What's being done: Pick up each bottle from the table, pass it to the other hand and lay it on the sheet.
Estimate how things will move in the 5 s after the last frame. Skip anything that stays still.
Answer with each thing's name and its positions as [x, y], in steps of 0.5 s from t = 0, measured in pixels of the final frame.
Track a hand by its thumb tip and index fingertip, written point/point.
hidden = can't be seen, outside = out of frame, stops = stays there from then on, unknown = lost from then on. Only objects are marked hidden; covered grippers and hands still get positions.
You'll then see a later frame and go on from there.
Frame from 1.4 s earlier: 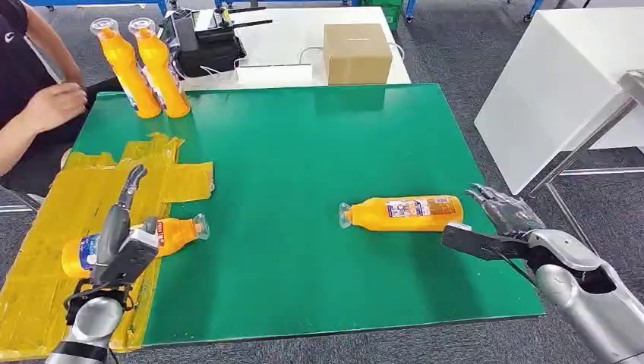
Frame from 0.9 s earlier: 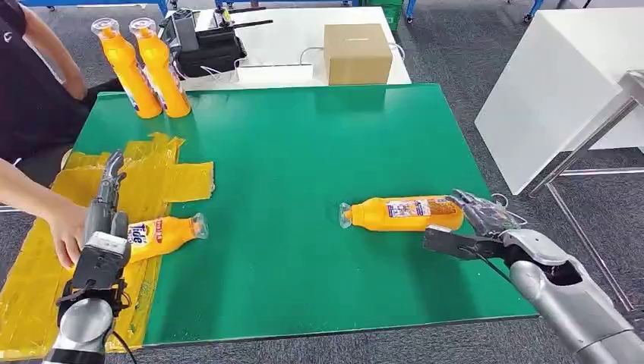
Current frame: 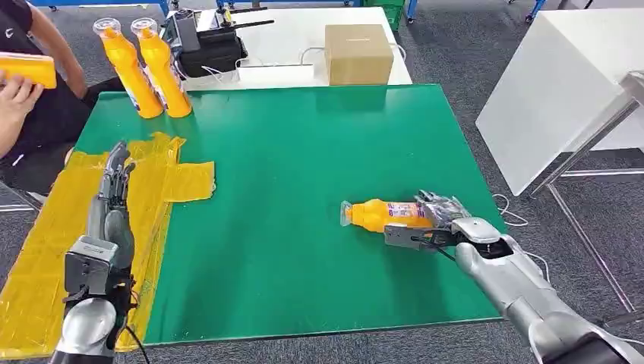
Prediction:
orange detergent bottle: [404, 215] [402, 216] [376, 201] [310, 179] [256, 190] [231, 213] [206, 235] [192, 246] [187, 248] [181, 246] [166, 239]
orange detergent bottle: [6, 69] [66, 78] [102, 80] stops
left robot hand: [114, 212]/[122, 144] [114, 205]/[129, 140] [132, 227]/[151, 171] [165, 258]/[184, 217] [175, 247]/[193, 209] [179, 247]/[194, 206] [183, 247]/[195, 202] [187, 251]/[201, 213] [189, 254]/[208, 225] [193, 252]/[200, 221] [201, 246]/[179, 210]
right robot hand: [411, 233]/[415, 197] [412, 233]/[417, 201] [391, 227]/[395, 188] [332, 221]/[335, 165] [289, 231]/[288, 174] [268, 246]/[264, 194] [248, 261]/[240, 214] [236, 269]/[226, 224] [233, 272]/[222, 226] [241, 274]/[231, 221] [262, 282]/[254, 209]
human hand on the left: [2, 75]/[20, 76] [49, 79]/[62, 82] [76, 80]/[88, 85] outside outside outside outside outside outside outside outside

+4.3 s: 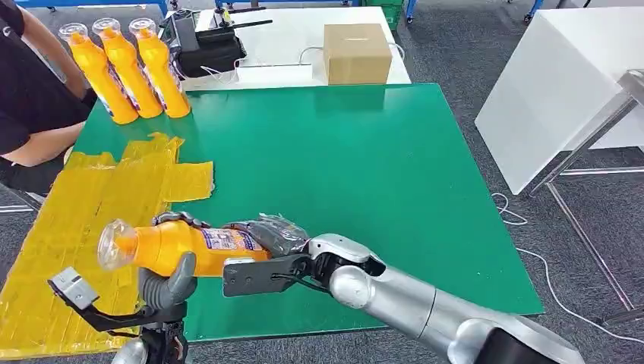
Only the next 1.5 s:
orange detergent bottle: [187, 248] [172, 242] [149, 241] [144, 252]
left robot hand: [189, 254]/[208, 225] [198, 249]/[187, 214] [189, 257]/[177, 216] [182, 274]/[185, 230]
right robot hand: [233, 272]/[222, 226] [254, 279]/[245, 214] [274, 272]/[260, 209] [280, 269]/[262, 211]

